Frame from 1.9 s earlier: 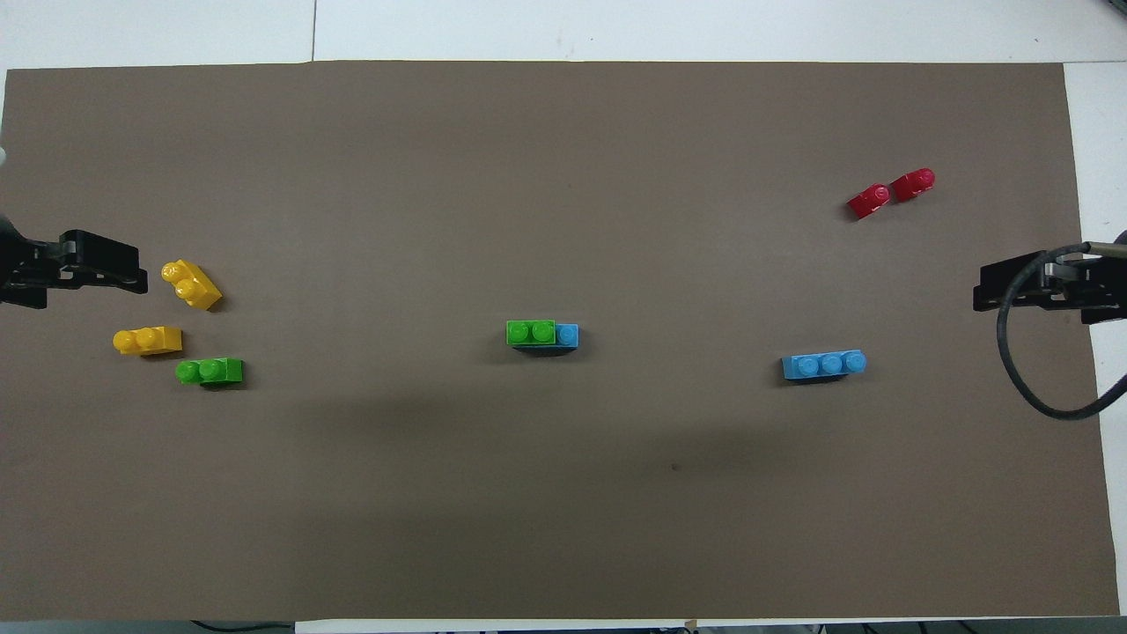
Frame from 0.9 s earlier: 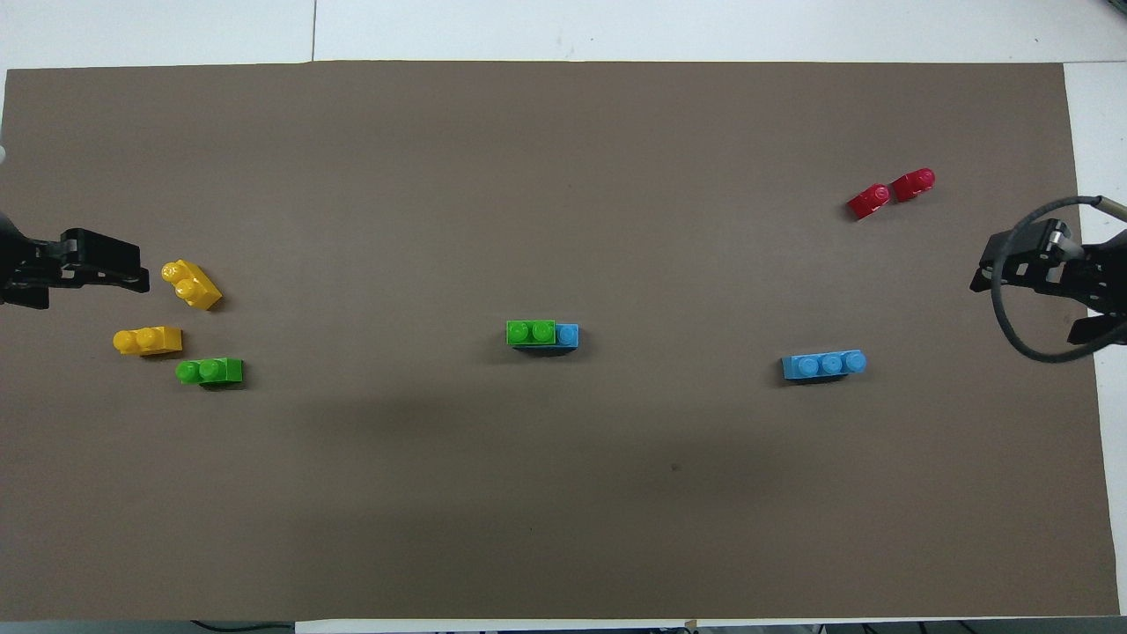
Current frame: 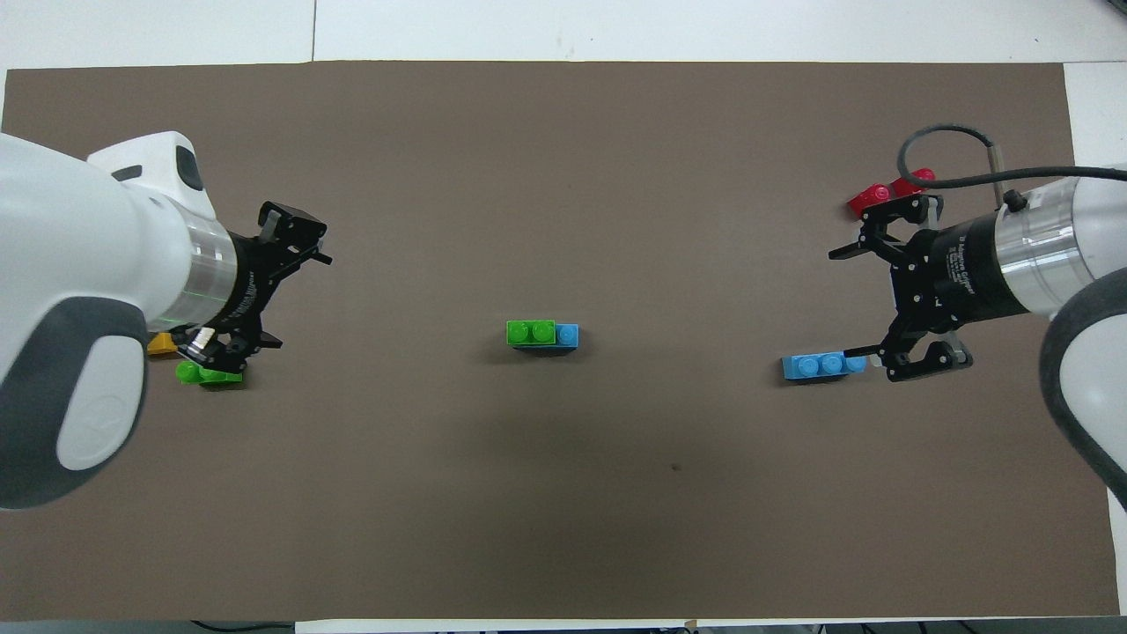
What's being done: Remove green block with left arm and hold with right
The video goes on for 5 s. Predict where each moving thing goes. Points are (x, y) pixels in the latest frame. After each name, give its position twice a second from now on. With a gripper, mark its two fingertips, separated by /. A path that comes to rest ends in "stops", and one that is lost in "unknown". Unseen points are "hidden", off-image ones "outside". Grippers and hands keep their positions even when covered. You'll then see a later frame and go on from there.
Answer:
robot's left gripper: (316, 257)/(270, 333) (406, 286)/(392, 369) (469, 286)/(473, 361) (491, 287)/(501, 355) (499, 289)/(512, 353) (503, 291)/(516, 355) (502, 292)/(516, 355) (501, 293)/(517, 356) (504, 295)/(520, 357) stops
robot's right gripper: (850, 349)/(835, 260) (782, 345)/(771, 266) (724, 338)/(717, 265) (666, 331)/(662, 260) (635, 342)/(633, 274) (612, 351)/(611, 286) (591, 356)/(592, 294) (581, 358)/(583, 296) (563, 363)/(567, 303) (563, 358)/(568, 303) (561, 344)/(563, 315)

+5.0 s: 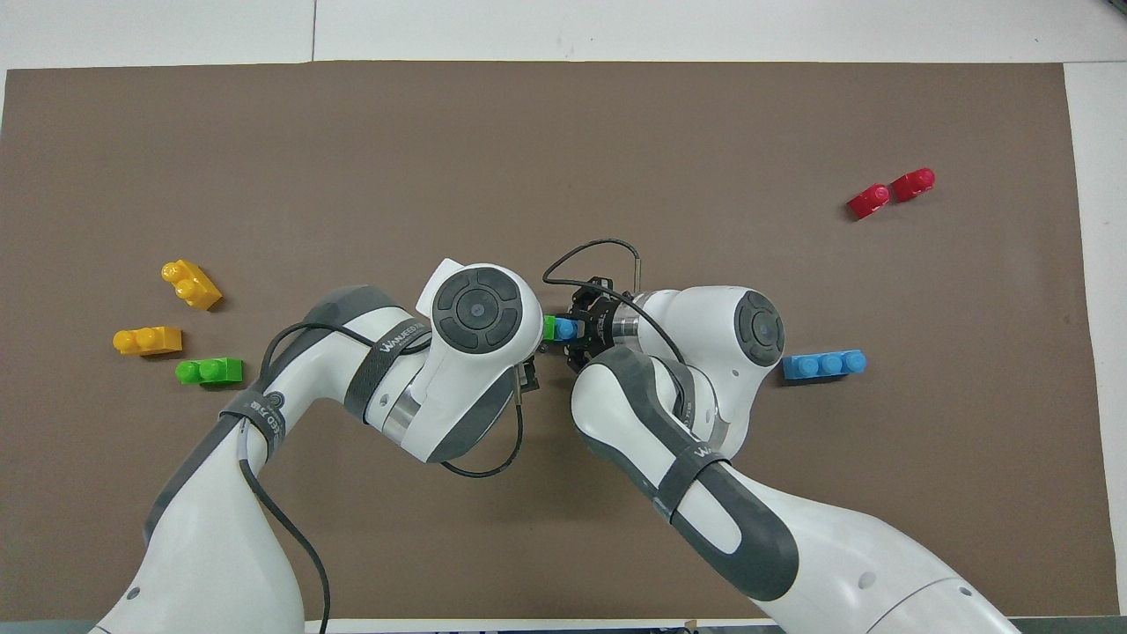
green block: (532, 328) (529, 323) (525, 322) (514, 317) (467, 311) (335, 289) (285, 306) stops
long blue block: (544, 329) (543, 324) (541, 324) (541, 324) (546, 319) (603, 287) (690, 274) (744, 282) (783, 282) (792, 285) (790, 289)
robot's left gripper: (507, 301)/(524, 362) (509, 303)/(525, 362) (511, 311)/(517, 336) (500, 308)/(507, 332) (455, 305)/(460, 331) (325, 276)/(319, 301) (282, 286)/(268, 306) (281, 284)/(267, 304) (281, 284)/(268, 303) (287, 274)/(260, 312) (273, 252)/(230, 300)
robot's right gripper: (561, 342)/(562, 317) (558, 337)/(560, 315) (555, 337)/(556, 314) (549, 335)/(550, 312) (553, 333)/(554, 310) (620, 297)/(619, 274) (704, 284)/(701, 262) (758, 290)/(754, 268) (797, 291)/(793, 268) (806, 293)/(803, 271) (805, 298)/(802, 276)

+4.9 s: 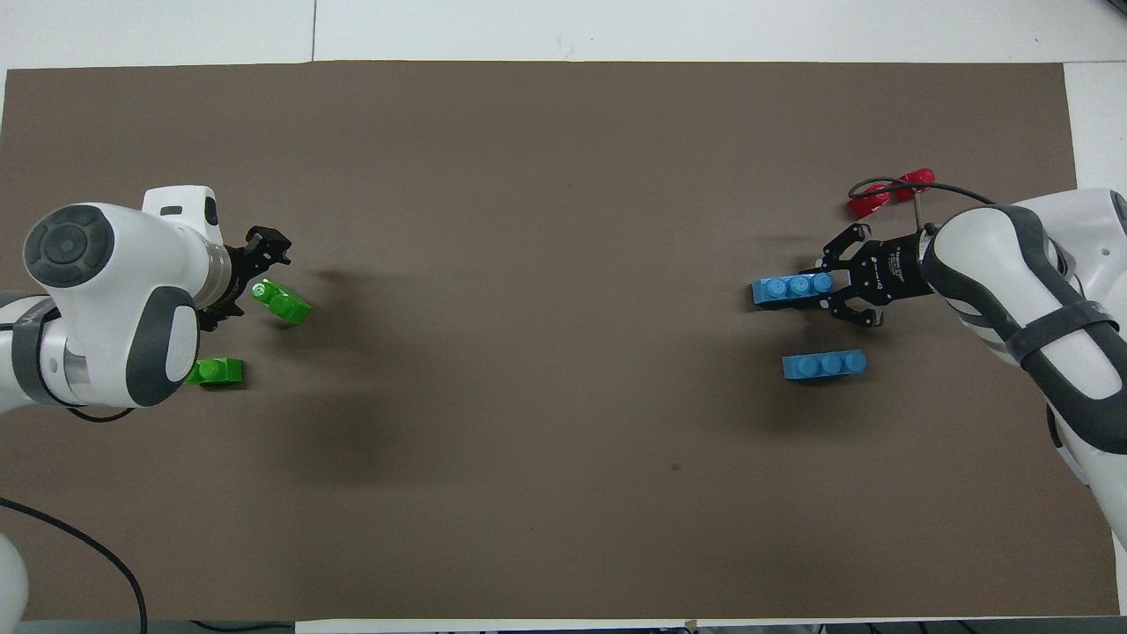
robot's left gripper: (280, 258)/(238, 305) (243, 223)/(189, 271) (172, 213)/(92, 244) (90, 262)/outside (72, 314)/outside (64, 308)/outside (70, 302)/outside (77, 296)/outside stops
robot's right gripper: (805, 297)/(802, 276) (802, 298)/(799, 276) (813, 303)/(804, 245) (853, 304)/(835, 233) (924, 308)/(890, 233) (977, 307)/(924, 243) (1055, 311)/(966, 289) (1061, 314)/(968, 300) (1088, 298)/(989, 285) (1110, 301)/(1008, 288) (1116, 282)/(1014, 272)

